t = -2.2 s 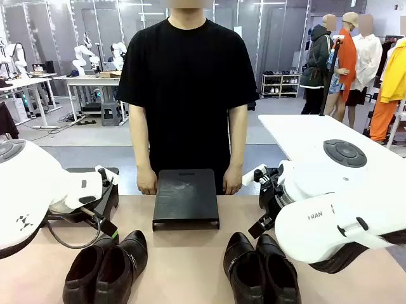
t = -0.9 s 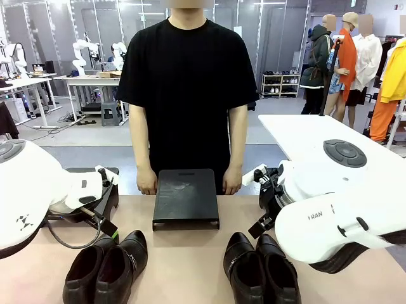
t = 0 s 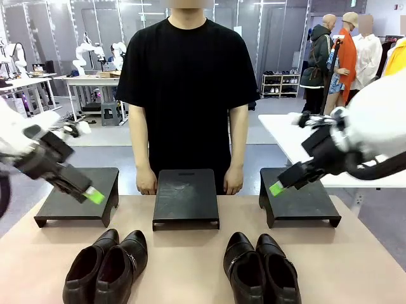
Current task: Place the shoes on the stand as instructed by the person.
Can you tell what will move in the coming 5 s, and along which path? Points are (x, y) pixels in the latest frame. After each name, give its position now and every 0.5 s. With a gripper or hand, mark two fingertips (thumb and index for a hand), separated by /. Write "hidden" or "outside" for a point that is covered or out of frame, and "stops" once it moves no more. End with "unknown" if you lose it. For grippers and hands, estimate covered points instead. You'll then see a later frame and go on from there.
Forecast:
hand on the left: (155, 189)/(152, 194) (157, 189)/(154, 194) (160, 188)/(157, 193) (160, 189)/(157, 194) (154, 193)/(150, 198) (147, 194)/(143, 200) (141, 193)/(138, 200) (145, 193)/(140, 199) (160, 191)/(156, 197) (174, 187)/(170, 194) (165, 189)/(160, 194)
hand on the right: (225, 191)/(228, 194) (226, 191)/(230, 195) (233, 190)/(237, 195) (234, 189)/(237, 194) (224, 179)/(228, 185) (229, 159)/(239, 164) (245, 139)/(264, 142) (244, 144)/(266, 152) (247, 143)/(269, 153) (249, 143)/(271, 156) (246, 143)/(267, 156)
robot's left gripper: (101, 202)/(87, 200) (10, 180)/(22, 194) outside outside outside stops
robot's right gripper: (294, 187)/(274, 191) (336, 174)/(332, 160) outside outside outside outside outside outside outside outside (380, 175)/(367, 162)

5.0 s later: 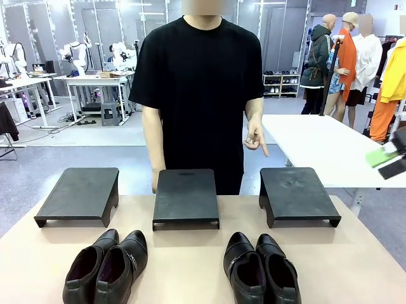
pair of black dress shoes: (262, 271) (262, 271) (262, 271) (262, 271) (262, 271) (262, 271) (262, 271) (261, 271) (261, 271) (281, 237) (309, 196)
hand on the right: (246, 143)/(267, 156) (244, 143)/(266, 156) (242, 143)/(266, 156) (243, 141)/(265, 155) (244, 139)/(265, 154) (245, 138)/(265, 153) (244, 137)/(264, 153) (244, 136)/(264, 152) (244, 136)/(264, 151) (243, 135)/(263, 151) (241, 135)/(261, 150)
robot's right gripper: (380, 175)/(367, 162) (327, 205)/(307, 197) (301, 225)/(273, 221) (289, 245)/(257, 242) (283, 258)/(249, 255) (284, 270)/(250, 268) (264, 282)/(260, 282) (263, 289)/(260, 289) (264, 285)/(261, 285) (288, 245)/(285, 245) (318, 202)/(315, 202)

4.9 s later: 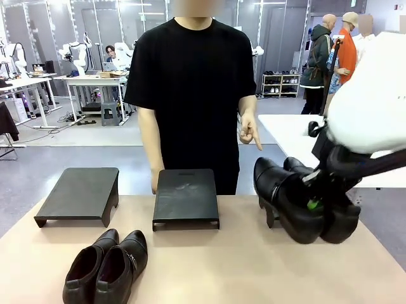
pair of black dress shoes: (307, 200) (318, 177) (318, 177) (315, 178) (308, 177) (302, 176) (299, 178) (299, 182) stops
hand on the right: (241, 135)/(261, 150) (239, 133)/(259, 148) (237, 131)/(258, 145) (235, 128)/(257, 143) (235, 126)/(256, 140) (235, 125)/(257, 139) (236, 126)/(258, 140) (238, 127)/(259, 142) (240, 128)/(261, 143) (242, 129)/(262, 144) (240, 138)/(257, 153)
robot's right gripper: (314, 209)/(311, 210) (327, 184)/(324, 185) (326, 184)/(323, 184) (325, 186)/(322, 186) (315, 182)/(313, 182) (308, 181)/(306, 181) (304, 185)/(302, 185) (304, 189)/(303, 189) (309, 187)/(297, 187) (316, 181)/(291, 182) (316, 179)/(291, 179)

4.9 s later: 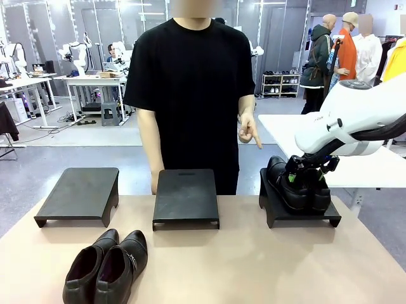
hand on the left: (163, 190)/(159, 196) (164, 189)/(159, 195) (162, 189)/(159, 194) (164, 186)/(160, 192) (167, 184)/(163, 190) (175, 183)/(171, 189) (177, 184)/(173, 191) (148, 155)/(144, 161) (97, 76)/(94, 84) (109, 155)/(98, 168) (109, 155)/(97, 168)
hand on the right: (241, 133)/(261, 149) (235, 160)/(240, 171) (243, 184)/(247, 189) (246, 186)/(249, 190) (243, 187)/(247, 192) (247, 187)/(251, 191) (249, 189)/(252, 193) (230, 191)/(233, 194) (216, 191)/(220, 195) (214, 186)/(218, 190) (215, 187)/(218, 191)
robot's right gripper: (316, 179)/(291, 179) (316, 179)/(291, 180) (316, 179)/(291, 180) (310, 168)/(286, 162) (361, 178)/(349, 154) outside outside outside stops

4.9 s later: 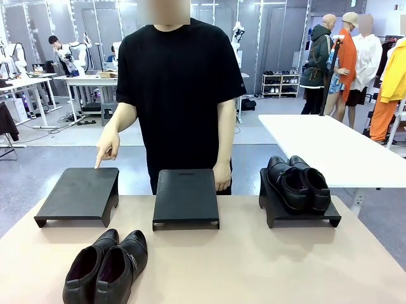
hand on the left: (108, 155)/(96, 168) (112, 153)/(100, 167) (119, 151)/(107, 163) stops
hand on the right: (214, 186)/(218, 191) (216, 188)/(219, 193) (234, 188)/(237, 193) (235, 190)/(238, 194) stops
robot's left gripper: outside outside (6, 206)/(2, 216) (67, 232)/(47, 233) (98, 248)/(71, 243) (100, 249)/(73, 245) (104, 254)/(74, 252) (112, 267)/(79, 267) (121, 265)/(88, 267) (107, 276)/(100, 277) (104, 282)/(102, 282)

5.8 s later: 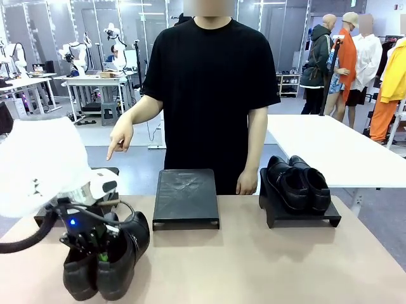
pair of black dress shoes: (106, 256) (86, 239) (66, 221) (60, 209) (61, 180) (72, 171) (74, 177) (77, 182) (78, 185) stops
hand on the left: (119, 148)/(107, 160) (121, 146)/(109, 158) (123, 144)/(111, 156) (125, 143)/(112, 155) (127, 143)/(114, 154) (129, 142)/(115, 154) (129, 142)/(115, 154) (129, 142)/(115, 153) (134, 146)/(122, 157) (142, 152)/(133, 162) (147, 156)/(140, 166)
robot's left gripper: (104, 260)/(101, 260) (67, 224)/(64, 224) (59, 224)/(56, 223) (56, 217)/(53, 217) (57, 183)/(55, 183) (66, 176)/(63, 176) (66, 183)/(64, 182) (72, 185)/(70, 185) (79, 187)/(64, 186) (81, 182)/(61, 181) (82, 180)/(57, 178)

